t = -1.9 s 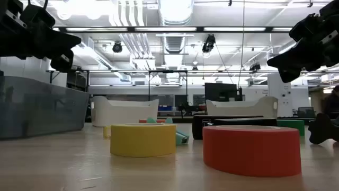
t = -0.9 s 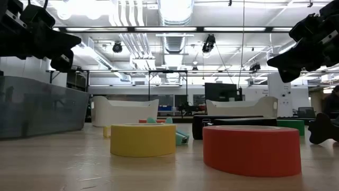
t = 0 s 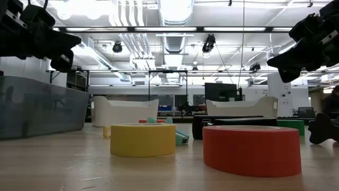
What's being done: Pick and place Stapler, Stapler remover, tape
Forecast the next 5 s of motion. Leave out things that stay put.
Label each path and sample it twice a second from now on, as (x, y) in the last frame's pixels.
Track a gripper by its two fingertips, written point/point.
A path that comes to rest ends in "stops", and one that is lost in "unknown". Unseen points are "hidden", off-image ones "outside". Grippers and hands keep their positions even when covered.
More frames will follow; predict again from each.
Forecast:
green tape roll: (287, 128) (287, 128) (287, 128) (287, 128) (287, 128) (287, 128) (287, 128) (286, 128) (280, 128) (276, 128) (275, 128)
robot's right gripper: (268, 65)/(268, 65) (268, 65)/(268, 65) (268, 65)/(268, 65) (267, 59)/(267, 59) (264, 28)/(264, 28) (270, 70)/(270, 77) (282, 89)/(282, 93) (289, 121)/(291, 121) (280, 123)/(282, 123) (272, 121)/(277, 122) (267, 120)/(272, 122)

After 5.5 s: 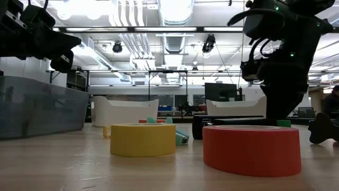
green tape roll: (274, 128) (264, 121) (263, 127) (263, 127) (257, 114) (250, 101) (245, 91) hidden hidden hidden hidden
robot's right gripper: (269, 130)/(271, 130) (253, 115)/(254, 116) (256, 118)/(257, 118) (258, 136)/(260, 134) (251, 122)/(251, 122) (230, 81)/(231, 82) (248, 98)/(251, 98) (255, 115)/(258, 113) (243, 102)/(250, 101) (220, 56)/(215, 66) (209, 74)/(198, 84)

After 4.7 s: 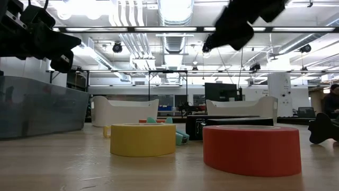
red tape roll: (252, 151) (252, 151) (252, 151) (247, 145) (230, 108) (220, 71) (235, 82) (247, 101) hidden hidden hidden
robot's right gripper: (214, 34)/(206, 50) (230, 108)/(213, 111) (231, 124)/(211, 123) (225, 137)/(214, 136) (214, 99)/(211, 100) (209, 54)/(209, 54) (239, 81)/(241, 81) (250, 100)/(252, 100) (251, 110)/(254, 108) (238, 99)/(246, 97) (199, 80)/(207, 83)

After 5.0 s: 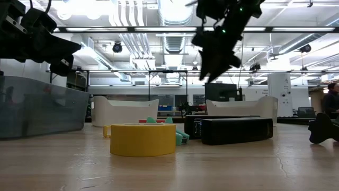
orange-red tape roll: (153, 126) (153, 126) (153, 126) (151, 126) (150, 126) (148, 126) (148, 126) (148, 126) (150, 126) (162, 118) (177, 108)
robot's right gripper: (199, 80)/(207, 83) (169, 87)/(176, 91) (161, 112)/(168, 112) (160, 119)/(167, 120) (158, 121)/(165, 122) (155, 119)/(162, 120) (151, 116)/(158, 117) (153, 119)/(160, 120) (156, 124)/(163, 125) (161, 125)/(162, 125) (180, 102)/(181, 102)

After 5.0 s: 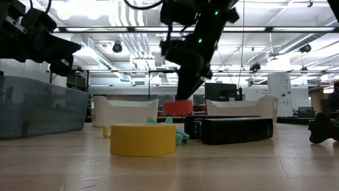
orange-red tape roll: (177, 108) (194, 106) (210, 105) (226, 104) hidden hidden hidden hidden hidden hidden hidden
yellow tape roll: (143, 140) (143, 140) (143, 140) (143, 140) (143, 140) (143, 140) (143, 140) (143, 140) (143, 140) (143, 140) (147, 129)
teal staple remover: (167, 132) (167, 132) (167, 132) (167, 132) (167, 132) (167, 132) (167, 132) (167, 132) (167, 132) (171, 129) (175, 131)
robot's right gripper: (180, 102)/(181, 102) (212, 83)/(213, 82) (225, 92)/(226, 91) (227, 103)/(229, 101) (227, 107)/(230, 105) (221, 105)/(226, 102) (165, 65)/(165, 71) (130, 85)/(129, 91) (134, 122)/(131, 122) (138, 129)/(135, 128) (139, 128)/(138, 128)

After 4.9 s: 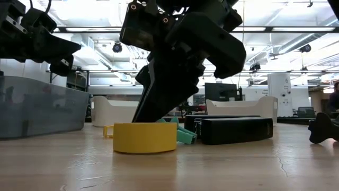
yellow tape roll: (145, 137) (155, 97) (193, 77) (213, 81) (227, 100) (226, 103) hidden hidden hidden hidden hidden
robot's right gripper: (139, 131)/(138, 130) (143, 90)/(142, 91) (195, 69)/(196, 68) (217, 78)/(218, 77) (228, 98)/(230, 97) (228, 105)/(229, 104) (228, 108)/(230, 107) (226, 108)/(231, 105) (222, 103)/(229, 99) (214, 90)/(220, 88) (201, 82)/(202, 82)

